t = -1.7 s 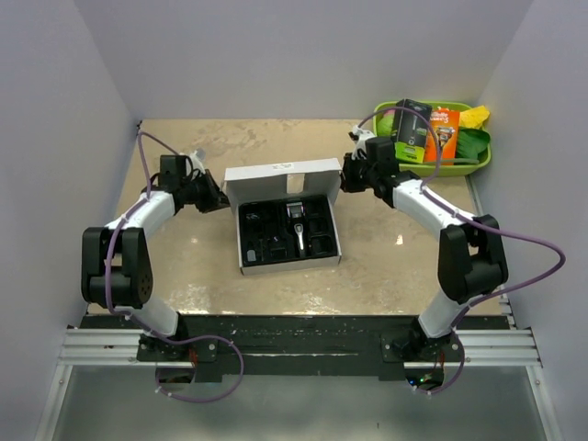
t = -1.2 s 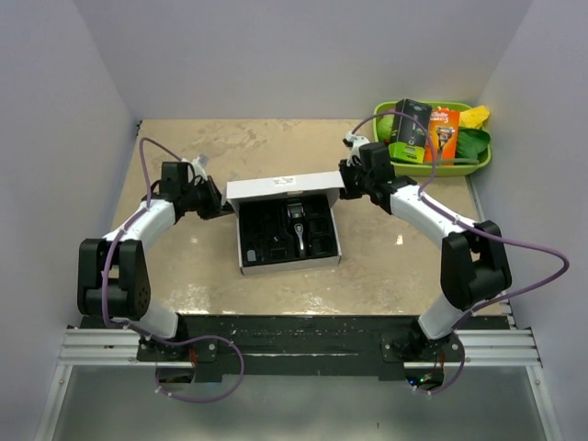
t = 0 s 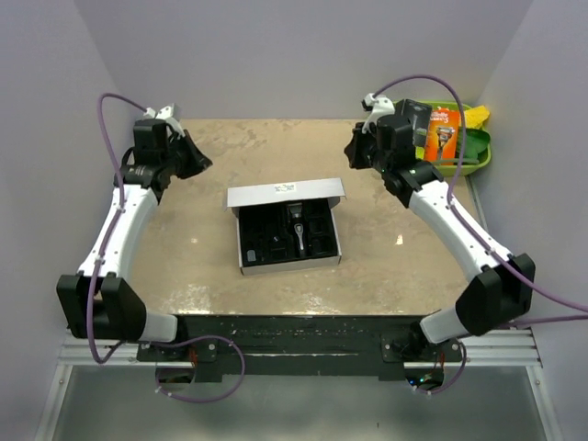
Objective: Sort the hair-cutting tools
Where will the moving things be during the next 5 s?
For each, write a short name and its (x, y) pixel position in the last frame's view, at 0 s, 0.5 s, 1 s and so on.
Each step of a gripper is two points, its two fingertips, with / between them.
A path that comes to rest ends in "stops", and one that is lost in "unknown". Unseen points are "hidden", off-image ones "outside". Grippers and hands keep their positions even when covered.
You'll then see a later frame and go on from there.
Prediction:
white hair clipper box: (288, 227) (288, 232) (288, 235) (288, 236) (288, 236) (288, 239) (288, 239) (288, 239) (288, 239) (289, 239) (292, 235)
robot's left gripper: (210, 163)/(210, 163) (236, 181)/(236, 181) (235, 233)/(235, 233) (236, 247)/(236, 247) (240, 224)/(240, 224) (259, 258)/(259, 258) (253, 259)/(253, 259) (233, 261)/(233, 261) (223, 262)/(224, 262) (234, 236)/(234, 236) (241, 227)/(241, 227)
robot's right gripper: (346, 150)/(346, 150) (324, 178)/(324, 178) (334, 223)/(334, 223) (339, 236)/(339, 236) (318, 232)/(318, 232) (323, 249)/(323, 249) (330, 246)/(330, 246) (343, 249)/(359, 248) (354, 238)/(370, 240) (344, 241)/(356, 241) (344, 235)/(356, 235)

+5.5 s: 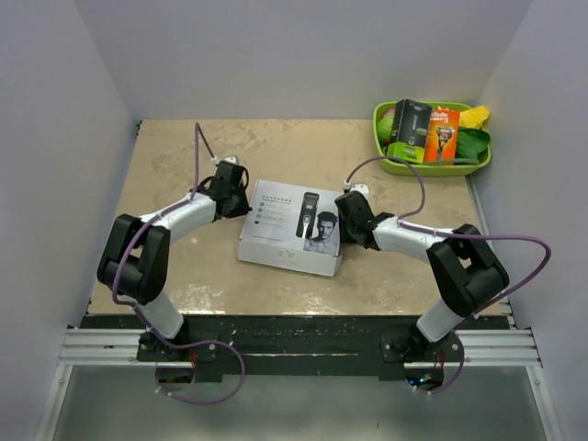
robot's left gripper: (247, 211)/(247, 211) (244, 230)/(244, 230) (244, 230)/(244, 230) (243, 232)/(243, 232) (240, 235)/(241, 235) (239, 232)/(242, 232) (228, 240)/(231, 240) (234, 250)/(237, 249) (238, 253)/(241, 252) (240, 260)/(243, 259) (241, 261)/(244, 260)
robot's right gripper: (345, 235)/(355, 234) (342, 228)/(353, 227) (342, 226)/(353, 224) (339, 223)/(349, 221) (336, 217)/(349, 214) (335, 226)/(351, 224) (351, 220)/(369, 220) (350, 232)/(365, 232) (345, 236)/(359, 236) (344, 241)/(355, 241) (344, 248)/(354, 248)

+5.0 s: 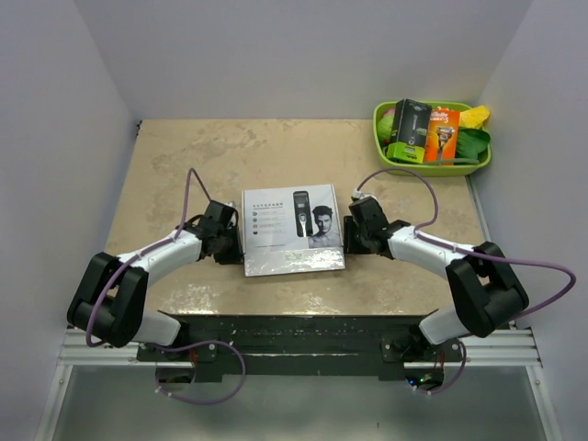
robot's right gripper: (344, 248)/(354, 248) (343, 253)/(354, 253) (341, 255)/(352, 255) (340, 256)/(350, 256) (339, 257)/(349, 258) stops

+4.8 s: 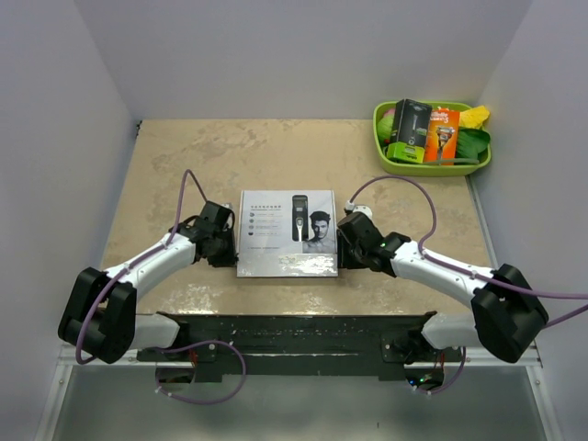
robot's left gripper: (234, 264)/(237, 264) (235, 265)/(238, 264) (236, 264)/(239, 264) (236, 264)/(239, 264) (235, 264)/(238, 263) (235, 263)/(238, 263) (230, 223)/(234, 222) (254, 173)/(260, 172) (271, 184)/(277, 184) (270, 193)/(274, 193) (268, 191)/(272, 191)
robot's right gripper: (338, 261)/(349, 261) (339, 260)/(350, 260) (343, 262)/(355, 262) (341, 252)/(352, 252) (333, 266)/(342, 266) (330, 266)/(340, 266) (320, 285)/(331, 284) (290, 282)/(302, 280) (277, 273)/(290, 272) (272, 265)/(286, 265) (273, 264)/(286, 264)

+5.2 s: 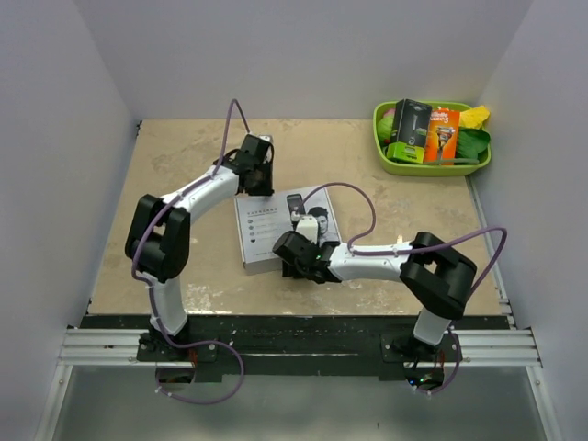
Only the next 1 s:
robot's left gripper: (266, 193)/(271, 193) (239, 198)/(254, 199) (208, 184)/(242, 185)
robot's right gripper: (288, 266)/(303, 265) (303, 250)/(330, 248) (322, 218)/(358, 215)

